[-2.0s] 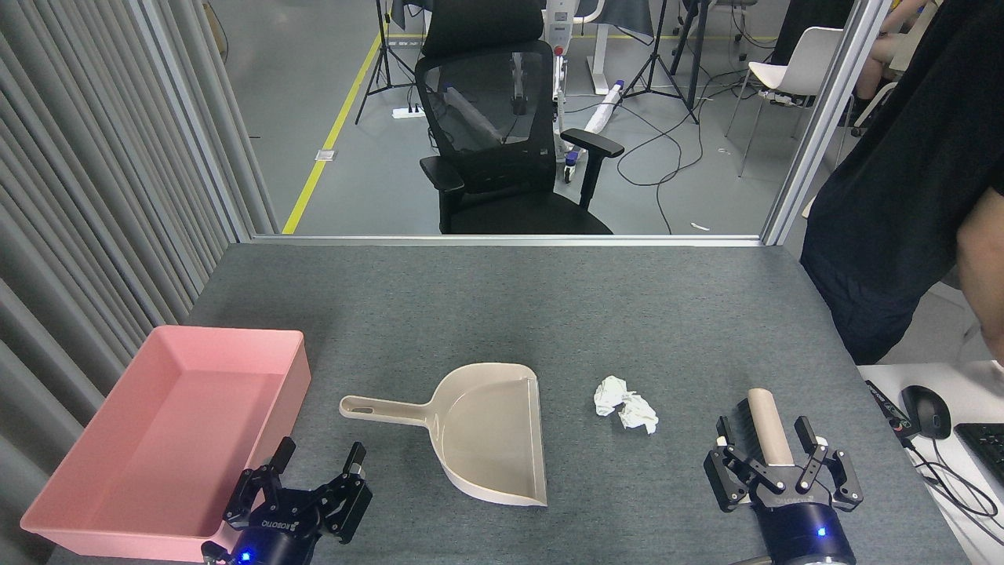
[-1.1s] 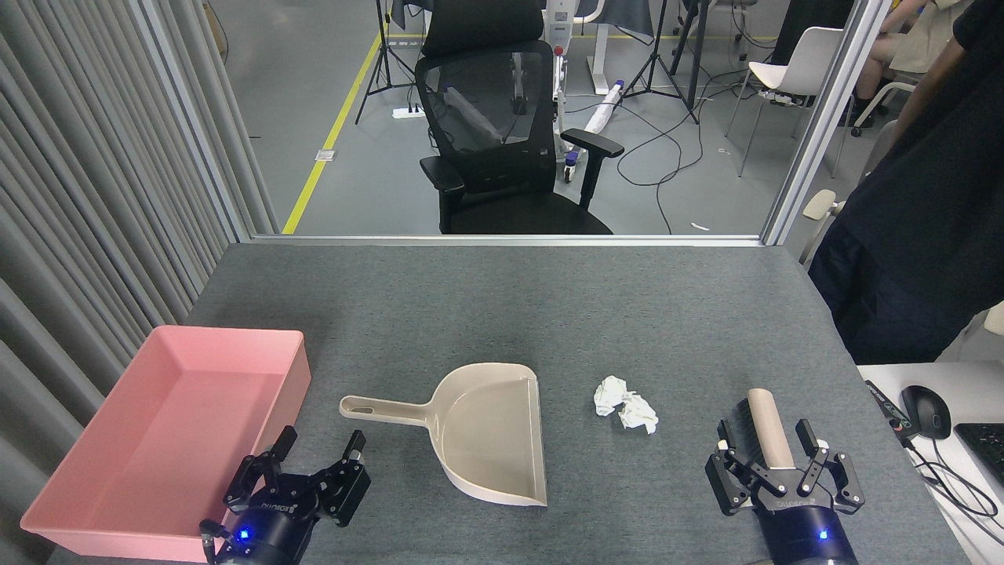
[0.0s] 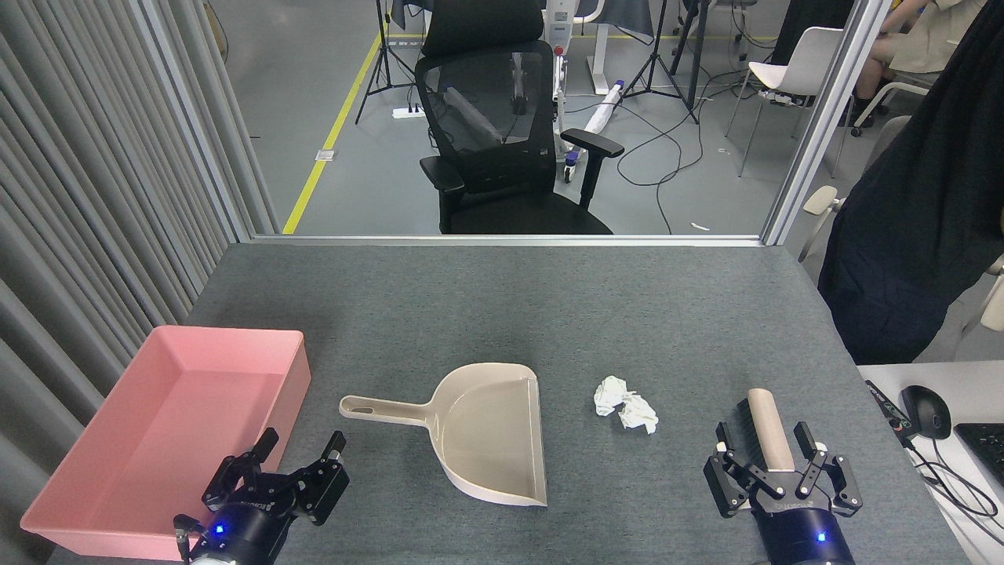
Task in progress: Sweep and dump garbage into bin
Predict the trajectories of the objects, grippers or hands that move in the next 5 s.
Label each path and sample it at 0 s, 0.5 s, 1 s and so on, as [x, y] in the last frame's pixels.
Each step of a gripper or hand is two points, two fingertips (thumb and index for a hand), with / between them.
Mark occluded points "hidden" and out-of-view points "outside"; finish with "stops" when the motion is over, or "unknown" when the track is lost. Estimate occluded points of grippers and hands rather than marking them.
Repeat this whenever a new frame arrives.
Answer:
hand on the right: outside outside [907, 256]/[891, 262] [950, 242]/[945, 259] outside outside outside outside outside outside outside
robot's left gripper: [287, 435]/[347, 438] [294, 433]/[336, 417] [306, 446]/[317, 409] [314, 450]/[324, 413] [324, 449]/[333, 412] stops
robot's right gripper: [795, 422]/[724, 423] [825, 457]/[751, 462] [863, 508]/[787, 511] [867, 522]/[791, 524] [864, 536]/[790, 536] [859, 538]/[786, 537] [854, 524]/[783, 523] [845, 520]/[783, 519] [841, 517]/[784, 517] [829, 517]/[784, 518] [825, 518]/[787, 519]

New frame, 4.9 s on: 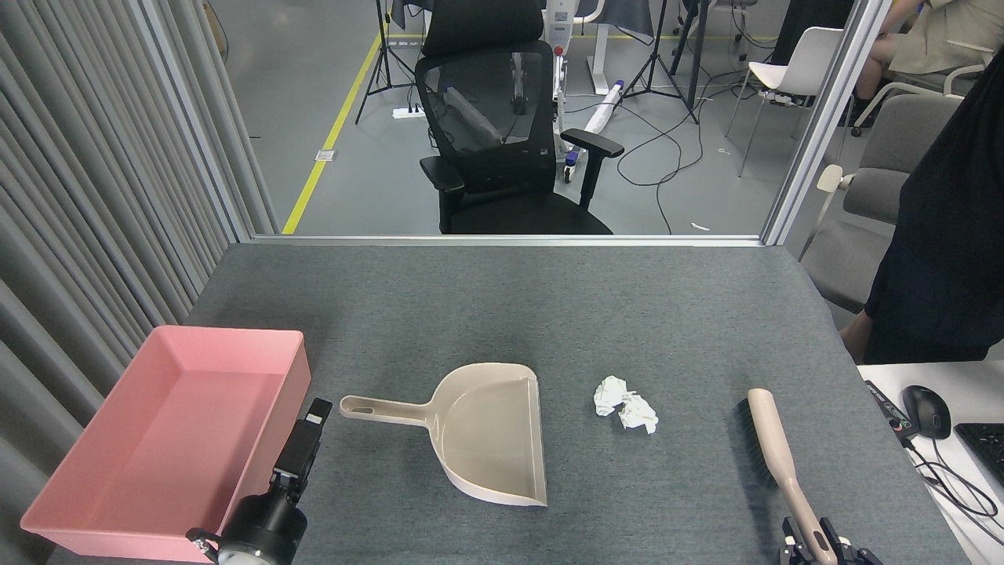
beige hand brush: [780, 465] [780, 465] [779, 464] [776, 459] [775, 455] [775, 452] [775, 453] [775, 454] [775, 452] [774, 449] [753, 434]
hand on the right: outside outside [971, 336]/[980, 346] [942, 315]/[953, 325] [890, 300]/[900, 312] outside outside outside outside outside outside
robot's left gripper: [325, 446]/[334, 409] [324, 446]/[333, 409] [324, 446]/[333, 409] [335, 457]/[344, 419] [366, 468]/[372, 431] [379, 437]/[385, 401] [386, 428]/[393, 390] [391, 414]/[396, 387] [391, 408]/[394, 390] stops
robot's right gripper: [825, 519]/[787, 519] [817, 516]/[793, 516] [805, 516]/[803, 516] [804, 511]/[802, 511] [802, 506]/[799, 506] [802, 505]/[799, 505] [803, 504]/[799, 504] [803, 504]/[799, 504] [803, 503]/[799, 503] [803, 502]/[799, 502] [783, 483]/[779, 483]

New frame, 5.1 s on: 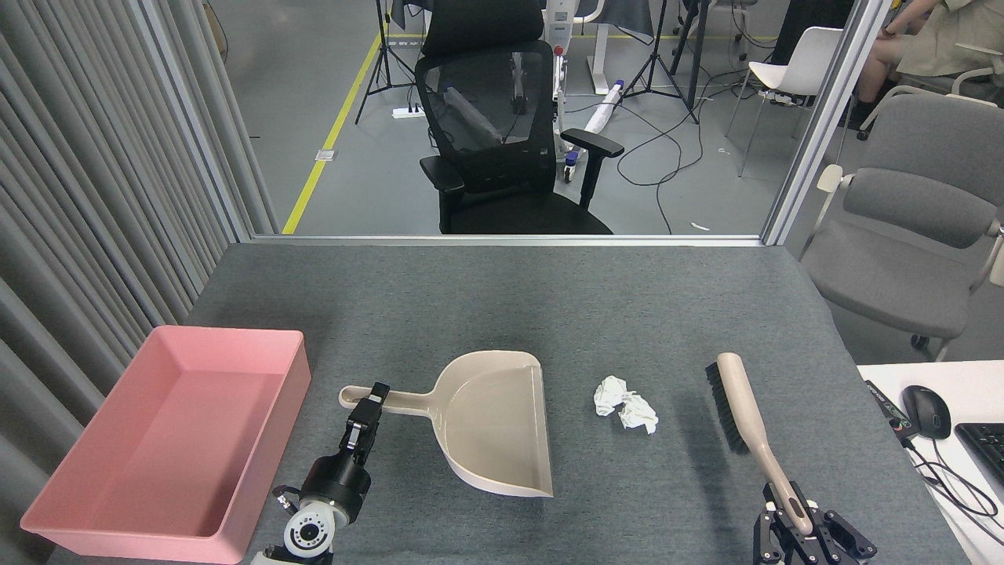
beige hand brush: [750, 432] [714, 434] [670, 435] [614, 435] [584, 434] [611, 435] [537, 427] [577, 410] [652, 431] [692, 448] [698, 452]
crumpled white paper ball: [610, 394] [610, 394] [597, 390] [551, 390] [506, 394] [505, 395] [478, 395] [485, 395] [486, 395] [486, 395] [480, 389]
crumpled white paper ball: [637, 413] [637, 413] [617, 414] [566, 420] [523, 425] [525, 424] [487, 425] [489, 429] [489, 430] [489, 430] [484, 422]
robot's right gripper: [778, 480]/[774, 480] [746, 480]/[742, 481] [695, 476]/[692, 477] [644, 484]/[640, 485] [602, 478]/[599, 479] [660, 480]/[656, 481] [574, 473]/[568, 475] [588, 456]/[582, 458] [711, 484]/[702, 485] [761, 496]/[701, 501] [785, 485]/[727, 483]

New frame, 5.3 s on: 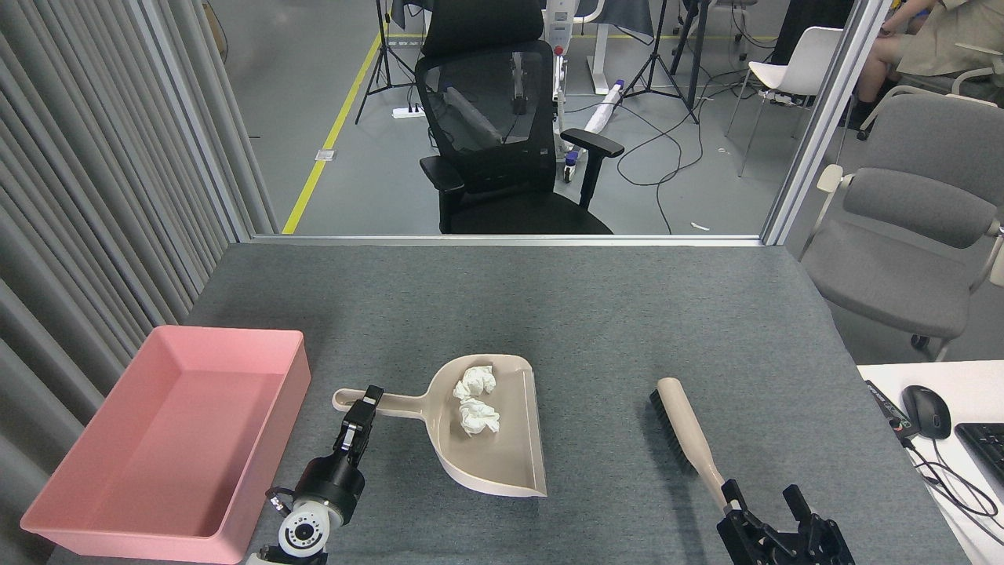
beige dustpan: [463, 422] [455, 393] [382, 363] [269, 358] [174, 373] [108, 388] [76, 404] [70, 408] [72, 397] [65, 362] [185, 331]
crumpled white paper ball: [475, 383] [469, 352] [400, 322] [290, 317] [195, 332] [127, 346] [98, 361] [105, 369] [199, 425] [230, 442] [232, 443]
crumpled white paper ball: [479, 416] [472, 386] [401, 360] [292, 356] [199, 372] [133, 387] [103, 405] [109, 409] [187, 444] [195, 476] [191, 482]
robot's left gripper: [384, 402]/[386, 394] [374, 377]/[374, 368] [317, 356]/[317, 346] [162, 349]/[160, 339] [63, 389]/[60, 378] outside outside outside outside outside [47, 307]/[40, 294]
robot's right gripper: [786, 482]/[730, 479] [801, 460]/[743, 454] [800, 443]/[742, 437] [791, 428]/[734, 422] [773, 413]/[717, 410] [757, 404]/[702, 403] [750, 399]/[695, 398] [750, 398]/[695, 397] [751, 398]/[696, 397] [755, 395]/[699, 393] [764, 399]/[707, 397]

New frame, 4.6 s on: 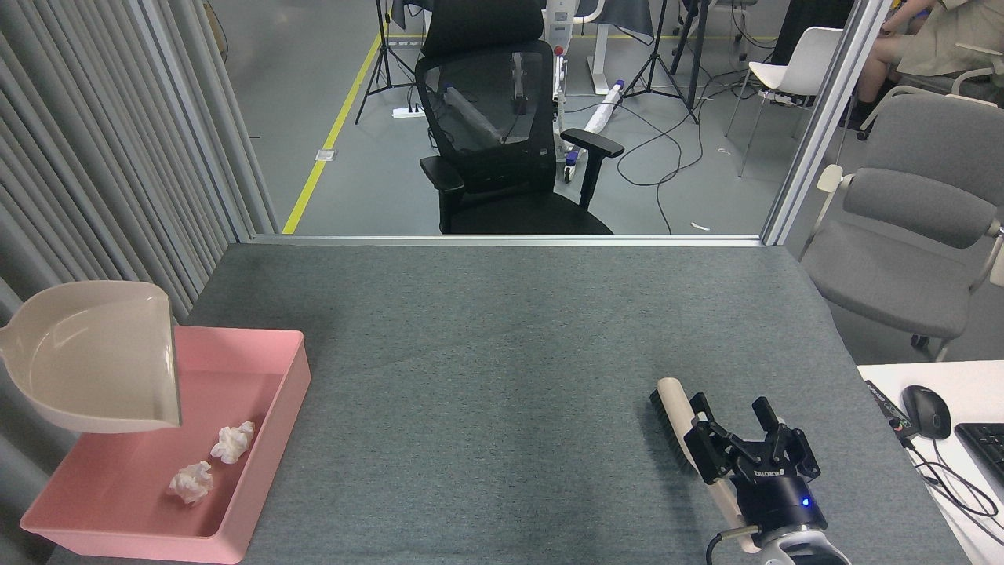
beige dustpan: [63, 353] [218, 325] [384, 380] [424, 419] [443, 438] stops
robot's left gripper: outside [101, 308]/[94, 297] [299, 368]/[298, 359] [355, 407]/[355, 399] [363, 418]/[365, 409] [363, 427]/[366, 411] [352, 456]/[360, 422] [310, 475]/[322, 445] [259, 431]/[303, 418] [323, 383]/[377, 383] [333, 370]/[394, 373]
robot's right gripper: [755, 395]/[699, 393] [766, 400]/[709, 397] [768, 399]/[712, 396] [769, 401]/[712, 397] [774, 400]/[717, 397] [781, 401]/[724, 397] [788, 398]/[730, 394] [787, 395]/[729, 392] [777, 383]/[713, 382] [769, 378]/[703, 377] [744, 370]/[677, 368]

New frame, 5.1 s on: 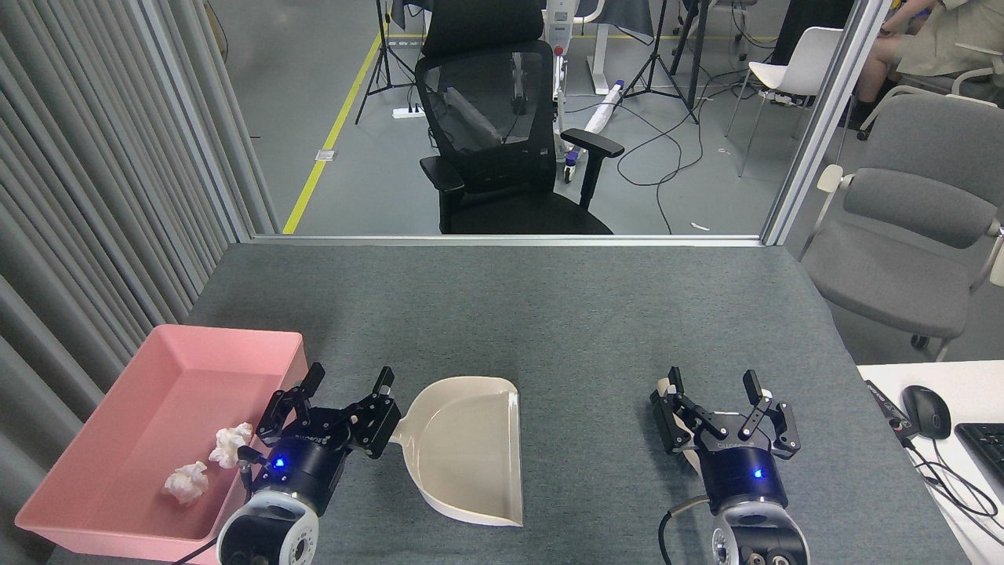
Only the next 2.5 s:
robot's left gripper: [334, 371]/[395, 374] [307, 378]/[374, 383] [326, 398]/[391, 406] [325, 393]/[390, 401] [325, 383]/[390, 392] [318, 380]/[383, 389]

